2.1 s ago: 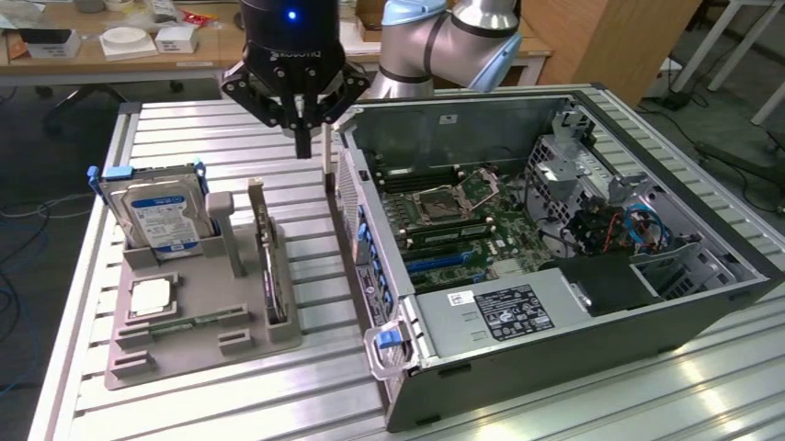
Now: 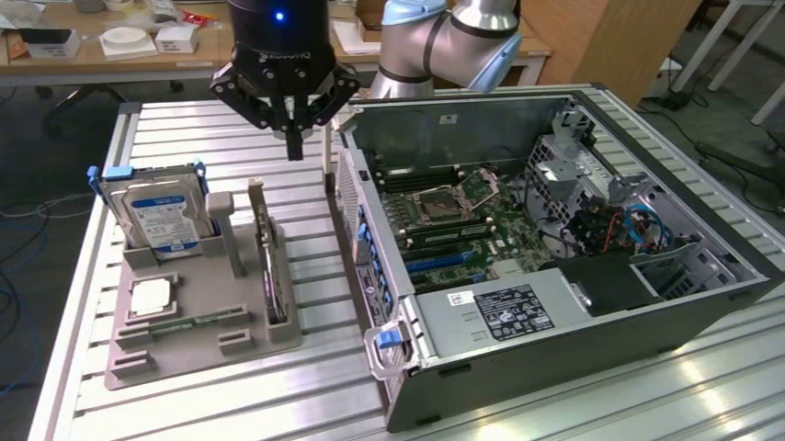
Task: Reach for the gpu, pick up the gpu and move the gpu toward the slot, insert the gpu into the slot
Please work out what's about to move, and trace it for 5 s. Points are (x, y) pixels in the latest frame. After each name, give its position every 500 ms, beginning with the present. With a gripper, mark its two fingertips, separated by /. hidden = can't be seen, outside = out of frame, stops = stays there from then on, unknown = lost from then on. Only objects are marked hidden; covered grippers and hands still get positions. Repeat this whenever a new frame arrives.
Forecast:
gripper: (295, 159)/(295, 159) (292, 159)/(292, 159) (289, 160)/(288, 160) (285, 161)/(285, 161) (281, 161)/(281, 161) (277, 162)/(277, 162) (273, 163)/(273, 163) (269, 164)/(269, 164) (265, 165)/(265, 165) stops

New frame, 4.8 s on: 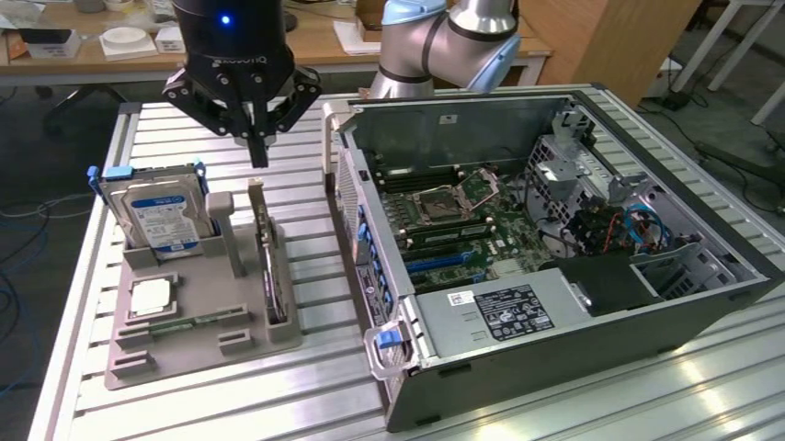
gripper: (260, 166)/(260, 166) (260, 166)/(260, 166) (260, 166)/(260, 166) (267, 166)/(253, 166) (276, 164)/(242, 167) (276, 165)/(238, 170) (275, 171)/(237, 176) (276, 178)/(239, 183) (277, 185)/(240, 189) (278, 193)/(241, 198) (279, 202)/(243, 206)

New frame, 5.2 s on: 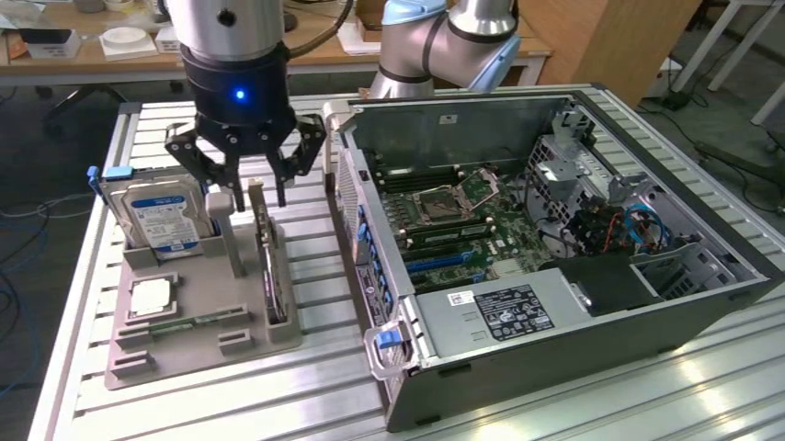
gripper: (279, 205)/(243, 210) (280, 213)/(244, 217) (281, 219)/(246, 224) (282, 226)/(247, 231) (283, 233)/(248, 237) (283, 239)/(249, 245) (283, 244)/(250, 250) (284, 249)/(251, 255) (285, 254)/(252, 260) (285, 259)/(253, 265) (286, 264)/(254, 270)

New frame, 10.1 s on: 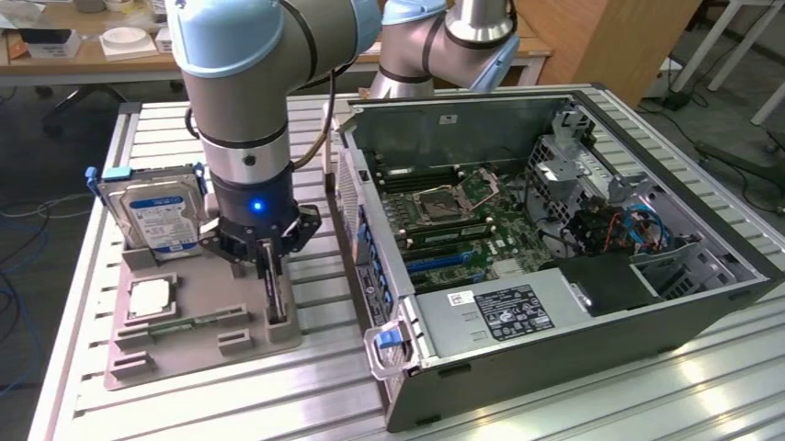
graphics card (GPU): (270, 260) (270, 260) (270, 260) (270, 259) (269, 256) (268, 253) (267, 249) (266, 246) (265, 242) (265, 238) (264, 235)
gripper: (276, 272)/(262, 275) (276, 272)/(262, 275) (276, 272)/(262, 275) (276, 270)/(262, 273) (275, 268)/(262, 270) (275, 265)/(261, 268) (274, 261)/(260, 263) (273, 256)/(259, 258) (272, 251)/(258, 254) (272, 248)/(257, 250) (271, 244)/(256, 246)

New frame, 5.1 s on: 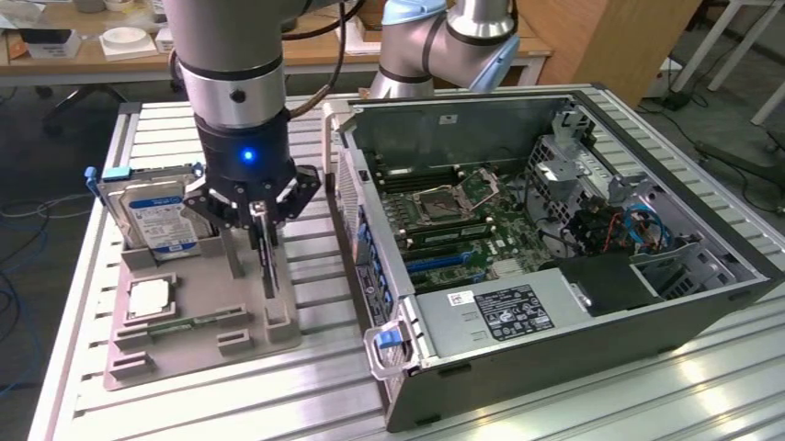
graphics card (GPU): (264, 234) (263, 228) (261, 223) (260, 217) (259, 211) (258, 204) (257, 196) (255, 187) (253, 180) (252, 173) (250, 168)
gripper: (271, 243)/(256, 246) (270, 238)/(255, 241) (269, 233)/(254, 235) (268, 226)/(253, 229) (267, 219)/(251, 222) (266, 213)/(250, 215) (265, 206)/(248, 208) (263, 198)/(247, 200) (262, 191)/(245, 193) (261, 184)/(244, 186) (260, 177)/(242, 180)

